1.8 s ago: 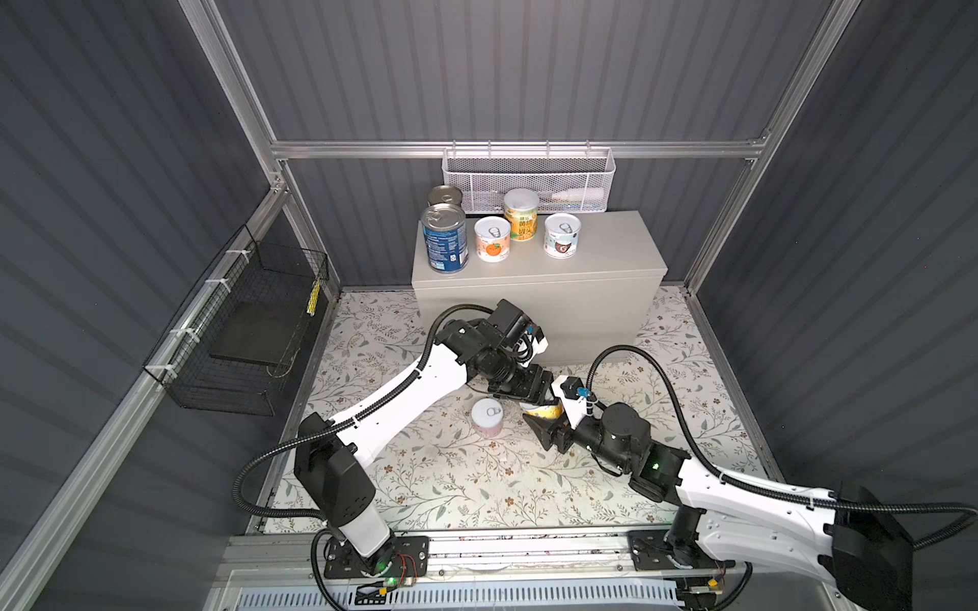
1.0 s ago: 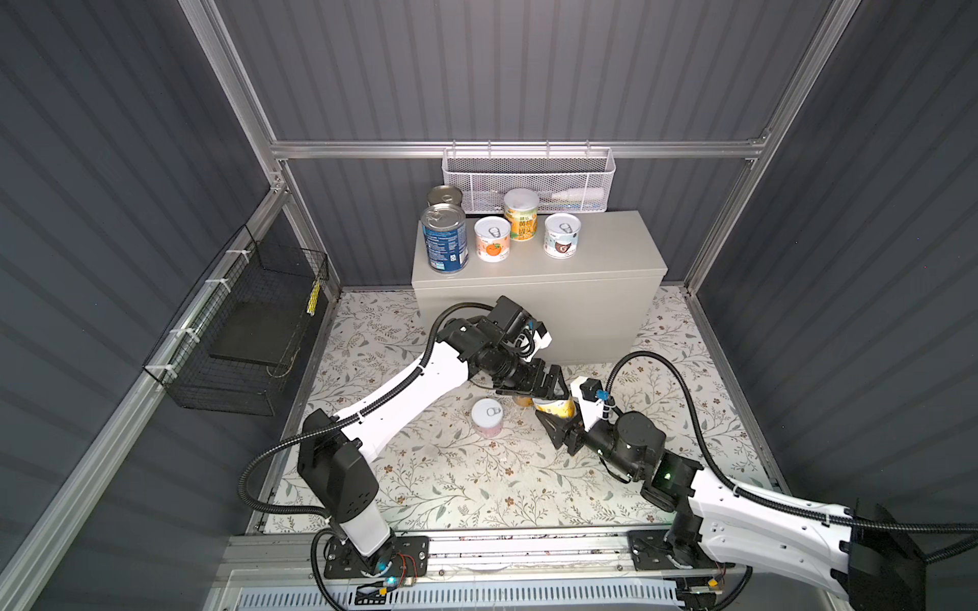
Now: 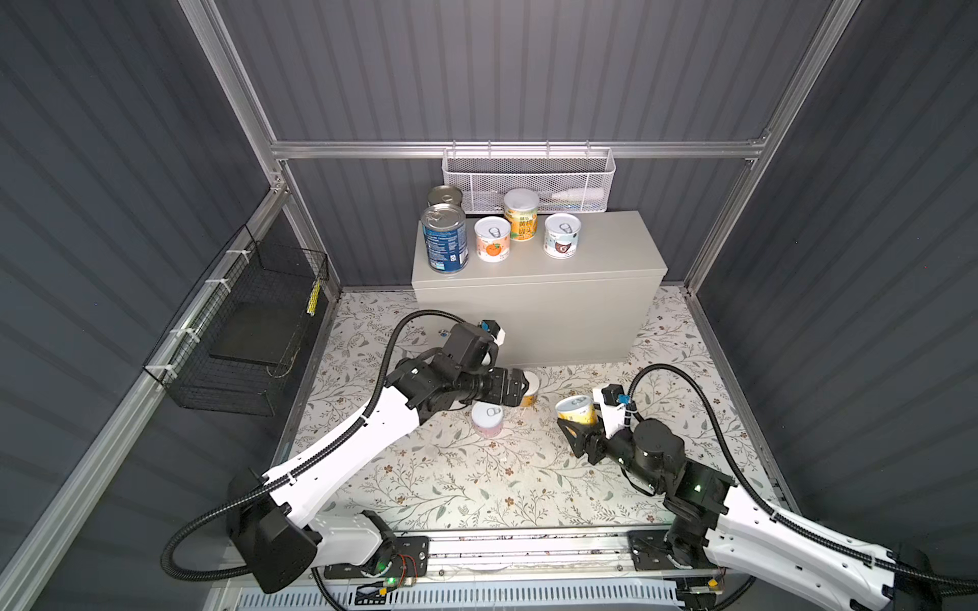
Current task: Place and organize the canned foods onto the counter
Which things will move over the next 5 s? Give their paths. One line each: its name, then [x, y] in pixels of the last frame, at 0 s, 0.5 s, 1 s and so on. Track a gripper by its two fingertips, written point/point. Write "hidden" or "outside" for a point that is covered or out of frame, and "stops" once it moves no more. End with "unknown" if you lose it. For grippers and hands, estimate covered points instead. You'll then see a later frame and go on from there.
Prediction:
yellow-label pull-tab can: [576, 412] [571, 360] [569, 303] [569, 259] [561, 248] stops
robot's left gripper: [487, 379]/[526, 385] [452, 387]/[492, 396] [451, 387]/[489, 400] [442, 391]/[482, 403] [439, 393]/[478, 404] [439, 396]/[478, 407] [440, 398]/[479, 409] [440, 400]/[478, 412] [439, 401]/[478, 412] [455, 395]/[492, 410] [461, 411]/[498, 422]
robot's right gripper: [560, 419]/[582, 404] [552, 382]/[575, 369] [549, 311]/[576, 296] [549, 267]/[579, 251] [541, 250]/[571, 239] [539, 237]/[569, 227] [532, 237]/[570, 226] [534, 242]/[573, 232] [551, 246]/[591, 235] [614, 318]/[656, 309] [599, 380]/[634, 375]

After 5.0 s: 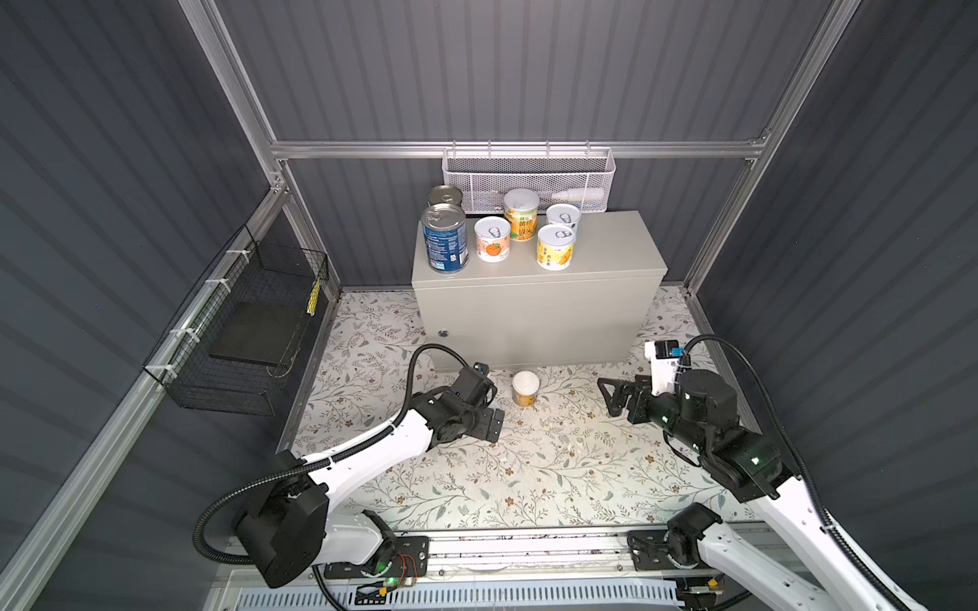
pink-label can: hidden hidden hidden hidden hidden [495, 420] [504, 427] [518, 434] [533, 443] [549, 443] [559, 445]
robot's left gripper: [461, 411]/[498, 422] [461, 418]/[498, 429] [471, 414]/[503, 423] [475, 411]/[504, 421] [475, 412]/[502, 421] [484, 411]/[512, 419] [498, 424]/[527, 436] [508, 425]/[537, 437] [520, 432]/[549, 445] [534, 429]/[563, 442] [540, 434]/[570, 446]
robot's right gripper: [599, 381]/[634, 375] [602, 405]/[632, 404] [592, 421]/[619, 420] [594, 429]/[618, 425] [590, 435]/[613, 431] [578, 452]/[599, 442] [554, 469]/[577, 449] [556, 469]/[578, 442] [553, 466]/[577, 439] [547, 465]/[572, 436] [547, 456]/[574, 427]

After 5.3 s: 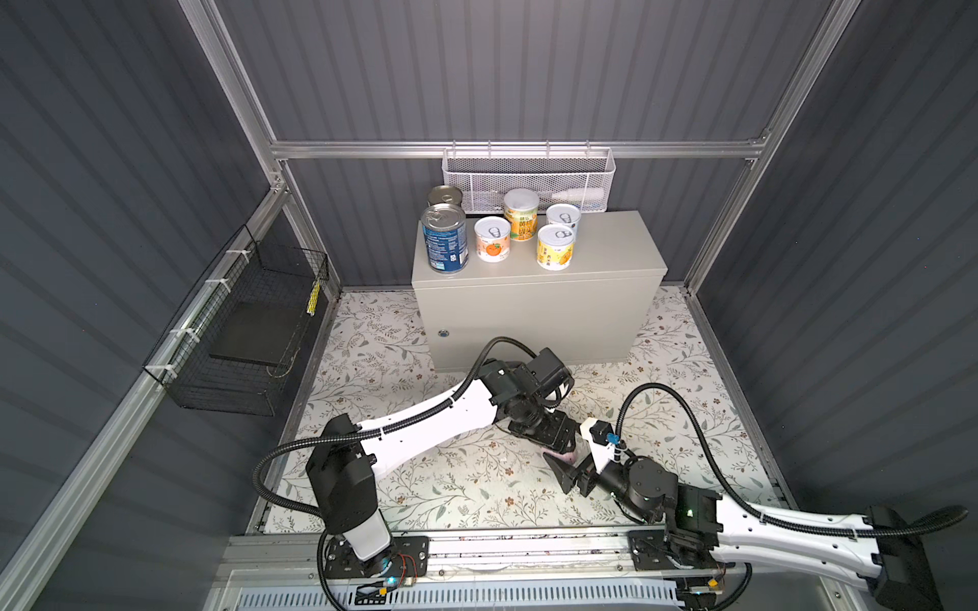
pink-label can: [564, 448] [565, 449] [570, 449] [575, 449] [577, 429] [580, 410] [589, 375] [607, 289] [607, 234] [605, 223] [603, 226]
robot's left gripper: [543, 438]/[572, 449] [546, 441]/[576, 451] [551, 439]/[581, 448] [551, 436]/[591, 447] [543, 427]/[583, 439] [489, 400]/[528, 410] [477, 406]/[513, 424] stops
robot's right gripper: [545, 453]/[572, 424] [544, 450]/[568, 424] [550, 447]/[570, 425] [554, 449]/[575, 427] [558, 448]/[579, 427] [558, 434]/[580, 414] [570, 387]/[597, 367] [590, 286]/[622, 273] [588, 228]/[619, 220] [585, 212]/[615, 209] [587, 207]/[622, 206]

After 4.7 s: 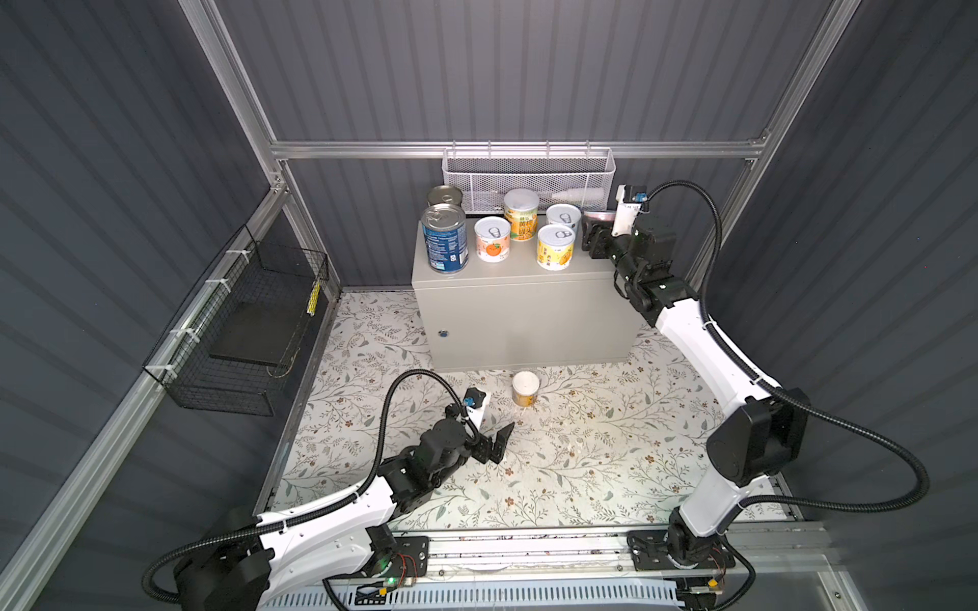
robot's left gripper: [478, 405]/[513, 425] [479, 408]/[513, 429] [478, 407]/[513, 427] [479, 409]/[514, 429] [484, 407]/[518, 426] [509, 396]/[543, 411] [513, 387]/[545, 398] [519, 386]/[540, 393] [519, 388]/[542, 396] [520, 380]/[551, 386] [526, 371]/[555, 375]
robot's right gripper: [585, 216]/[614, 214] [589, 201]/[631, 200] [644, 234]/[695, 235] [622, 350]/[659, 347] [603, 396]/[632, 397] [604, 417]/[628, 419] [604, 423]/[629, 426] stops

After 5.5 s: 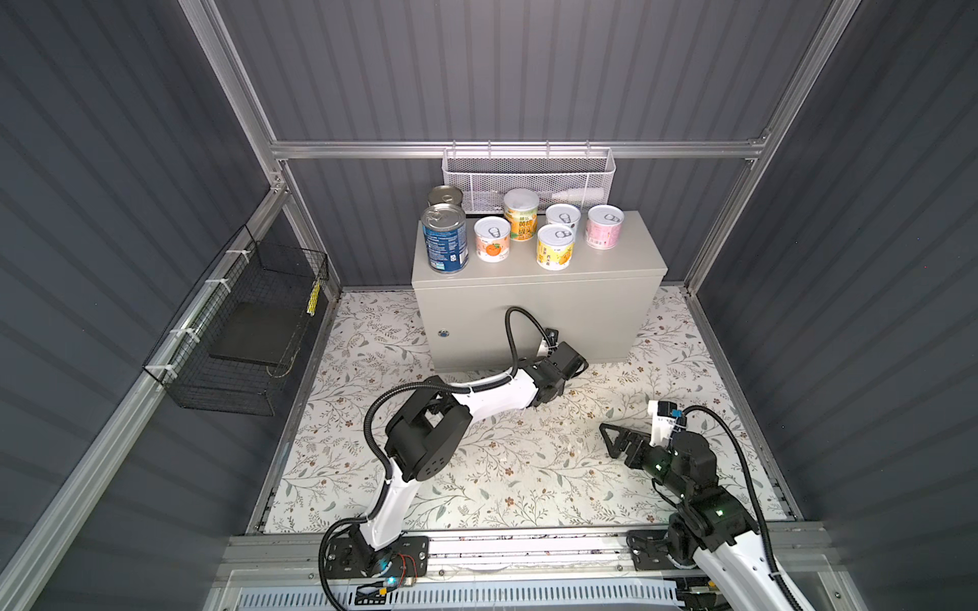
robot's left gripper: [529, 368]/[553, 373] [530, 370]/[554, 375] [530, 370]/[554, 376] [527, 372]/[552, 380] [529, 375]/[553, 383] [519, 385]/[543, 395] [518, 396]/[543, 406] [522, 402]/[549, 411] [521, 402]/[549, 411] [518, 406]/[546, 415] [515, 408]/[543, 418]
robot's right gripper: [603, 425]/[628, 428] [603, 425]/[627, 429] [601, 426]/[625, 429] [598, 430]/[620, 432] [594, 435]/[614, 433] [590, 441]/[611, 435] [563, 466]/[590, 445] [541, 462]/[569, 432] [535, 453]/[563, 424] [521, 442]/[550, 414] [514, 438]/[543, 410]

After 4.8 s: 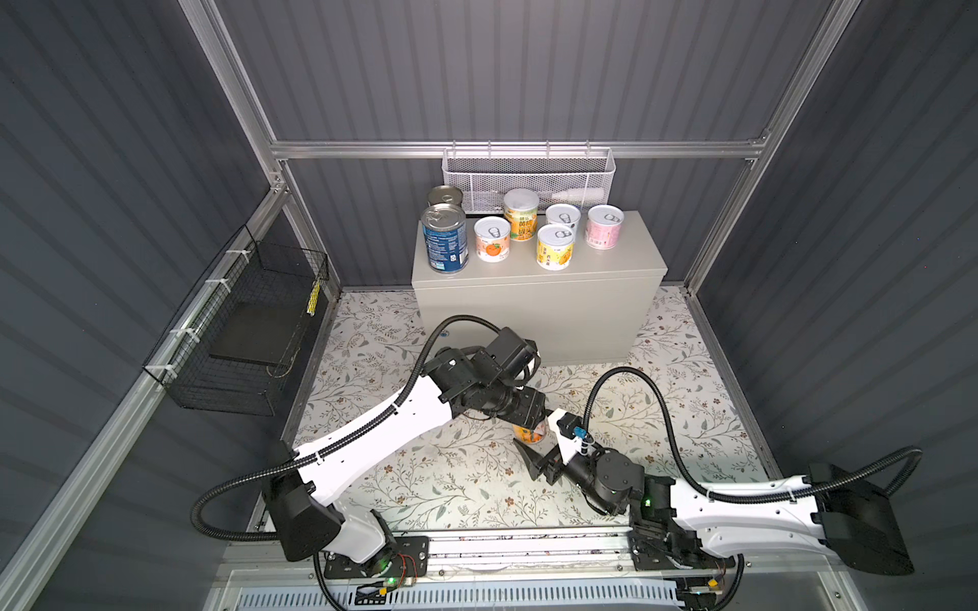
small orange can with white lid: [530, 428] [530, 430] [527, 431] [529, 430] [536, 428] [544, 408] [567, 364] [607, 286] [620, 241] [613, 231] [605, 237]
robot's left gripper: [516, 407]/[543, 417] [515, 412]/[543, 421] [514, 412]/[542, 421] [509, 408]/[543, 420] [506, 401]/[546, 413] [479, 370]/[522, 379] [445, 395]/[486, 405] [446, 410]/[484, 422] stops
robot's right gripper: [515, 439]/[543, 411] [512, 433]/[539, 408] [509, 431]/[531, 409] [511, 430]/[533, 410] [517, 431]/[539, 411] [526, 428]/[548, 410] [541, 378]/[567, 363] [587, 293]/[618, 286] [594, 245]/[624, 239] [594, 229]/[623, 224] [587, 237]/[615, 232]

